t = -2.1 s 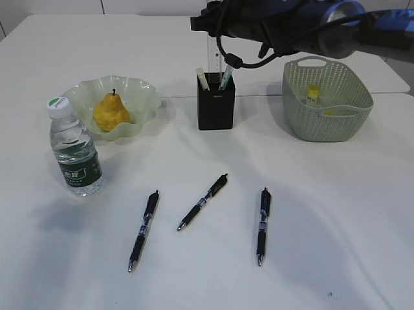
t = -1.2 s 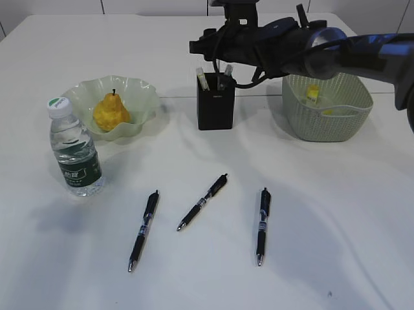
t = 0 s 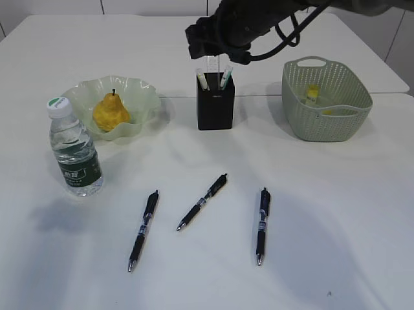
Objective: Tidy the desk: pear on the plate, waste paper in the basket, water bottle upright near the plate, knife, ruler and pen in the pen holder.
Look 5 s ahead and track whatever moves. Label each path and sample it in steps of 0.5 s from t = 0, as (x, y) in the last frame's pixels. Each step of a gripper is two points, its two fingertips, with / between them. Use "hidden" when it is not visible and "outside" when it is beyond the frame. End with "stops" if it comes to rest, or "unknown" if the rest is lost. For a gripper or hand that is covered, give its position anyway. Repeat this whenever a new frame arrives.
robot's right gripper: (196, 55)/(215, 53) (239, 60)/(261, 57) (266, 111)/(289, 107) (260, 157)/(287, 157) (257, 191)/(282, 191) (253, 198)/(277, 198) (250, 198)/(274, 200) (250, 204)/(274, 206) (256, 204)/(267, 205) (261, 204)/(263, 204) (261, 204)/(262, 204)

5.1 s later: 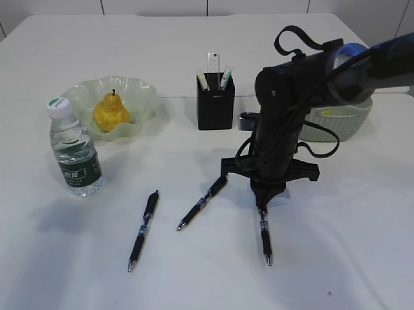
black pen: (265, 227) (266, 227) (267, 227) (267, 227) (267, 227) (267, 227) (267, 227) (268, 227) (271, 201) (255, 127) (215, 38)
robot's right gripper: (261, 203)/(262, 203) (258, 204)/(269, 204) (258, 203)/(275, 203) (259, 203)/(275, 203) (259, 203)/(275, 203) (258, 203)/(275, 202) (259, 205)/(275, 205) (263, 207)/(272, 206) (265, 191)/(272, 191) (249, 92)/(255, 92) (210, 8)/(216, 7)

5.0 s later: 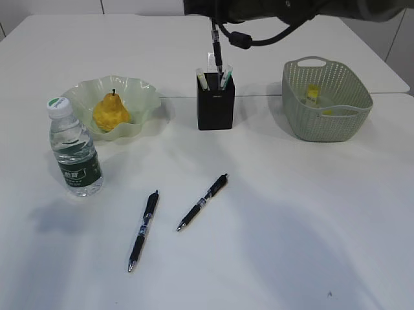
black pen: (215, 38) (214, 42) (215, 45) (214, 62) (211, 87) (210, 96) (210, 96) hidden (210, 96) (210, 96) hidden
robot's right gripper: (210, 8)/(216, 7) (210, 30)/(215, 28) (213, 31)/(218, 30) (210, 43)/(218, 42) (215, 48)/(227, 47) (243, 26)/(258, 25) (238, 71)/(255, 71) (182, 112)/(206, 116) (194, 160)/(214, 169) (204, 172)/(222, 181) (200, 177)/(217, 186)

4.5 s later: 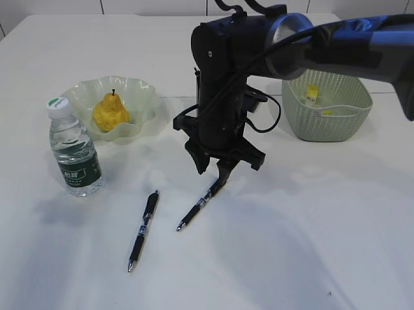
black pen: (202, 202) (202, 202) (202, 202) (203, 203) (205, 203) (206, 204) (206, 199) (202, 161) (203, 137) (213, 114) (221, 88)
robot's right gripper: (204, 171)/(222, 180) (200, 177)/(218, 187) (201, 182)/(219, 191) (202, 191)/(220, 199) (204, 194)/(218, 201) (207, 196)/(215, 199) (209, 196)/(214, 198) (203, 149)/(209, 150) (204, 127)/(209, 128) (217, 103)/(222, 103) (226, 77)/(231, 77)

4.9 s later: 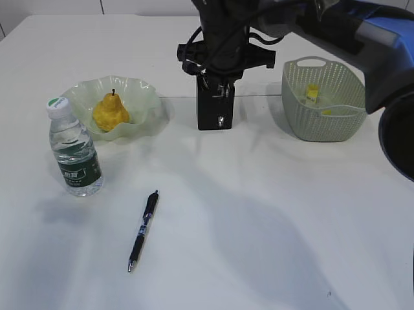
black pen: (222, 91) (218, 72) (215, 52) (212, 33) (212, 37) (212, 43) (213, 49) (213, 57) (213, 66) (213, 82) (212, 94)
robot's right gripper: (225, 81)/(230, 81) (222, 51)/(226, 51) (215, 24)/(220, 24) (211, 19)/(215, 19) (216, 13)/(220, 13) (216, 18)/(220, 18) (213, 36)/(216, 36) (215, 45)/(218, 45) (220, 53)/(224, 53) (218, 40)/(221, 40) (221, 38)/(224, 38)

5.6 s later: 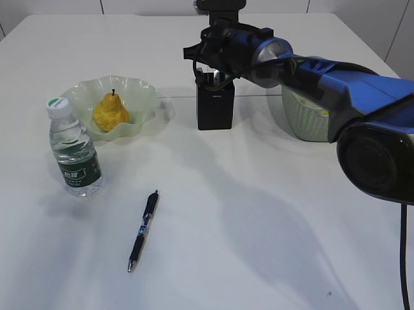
robot's right gripper: (221, 55)/(224, 54) (221, 61)/(225, 61) (218, 62)/(228, 62) (225, 75)/(238, 73) (224, 69)/(237, 66) (205, 39)/(219, 37) (195, 16)/(211, 17) (210, 65)/(226, 65) (245, 151)/(261, 148) (212, 169)/(230, 169) (174, 167)/(192, 171)

